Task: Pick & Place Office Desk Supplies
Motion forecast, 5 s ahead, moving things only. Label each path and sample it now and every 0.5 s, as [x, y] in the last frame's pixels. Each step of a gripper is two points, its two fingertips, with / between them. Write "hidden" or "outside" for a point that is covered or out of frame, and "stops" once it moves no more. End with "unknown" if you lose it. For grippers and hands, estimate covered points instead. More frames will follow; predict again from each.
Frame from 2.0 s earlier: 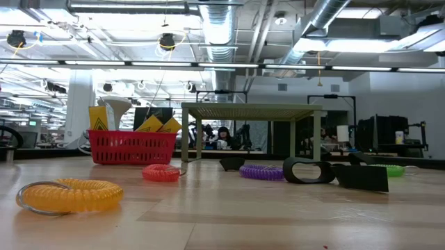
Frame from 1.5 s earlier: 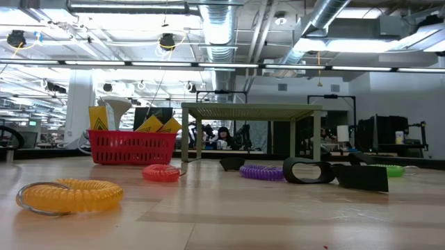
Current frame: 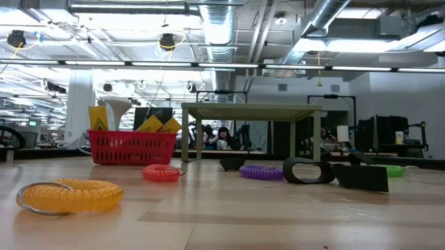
robot's left gripper: outside outside outside outside outside outside outside outside outside outside [15, 71]/[16, 70]

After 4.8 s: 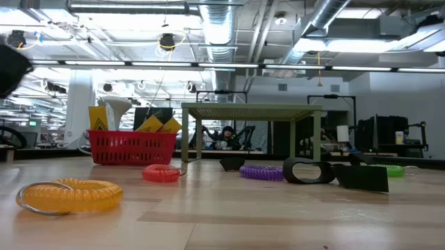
robot's left gripper: outside outside outside outside outside outside outside outside outside [95, 32]/[99, 10] [125, 37]/[131, 18]

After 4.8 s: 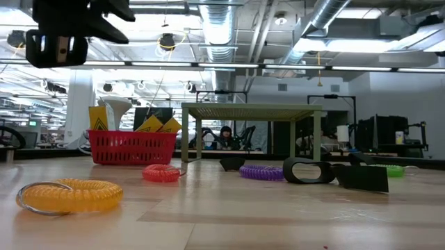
robot's left gripper: [124, 40]/[130, 21] [129, 37]/[135, 18] [134, 32]/[140, 12] [134, 32]/[139, 12] [137, 33]/[142, 14] [156, 39]/[162, 23] [158, 40]/[165, 23] [177, 35]/[184, 19] [184, 36]/[190, 21] stops
robot's right gripper: outside outside outside outside outside [353, 91]/[374, 98] [348, 132]/[368, 135] [352, 157]/[372, 161] [365, 168]/[368, 168] [352, 111]/[352, 111] [360, 13]/[360, 13]

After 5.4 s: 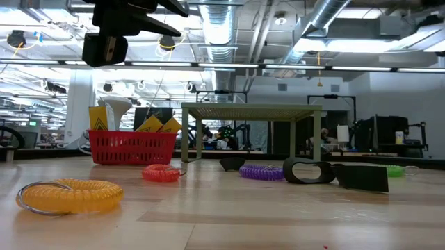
black elastic band: [362, 178] [362, 178] [362, 178] [362, 178] [362, 178] [362, 178] [362, 178] [362, 178] [364, 174] [358, 172] [369, 172]
robot's right gripper: outside outside outside outside outside outside [307, 37]/[323, 59] [345, 148]/[366, 164] [350, 158]/[375, 172] [350, 164]/[367, 172] [357, 170]/[358, 170]

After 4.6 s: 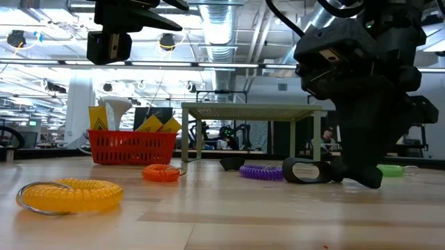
black elastic band: [357, 172] [372, 173] [419, 103] hidden hidden hidden hidden hidden hidden hidden hidden
robot's right gripper: [351, 165]/[364, 171] [362, 171]/[363, 171] [433, 124]/[433, 124] outside outside outside outside outside outside [321, 68]/[343, 94] [308, 153]/[332, 168]

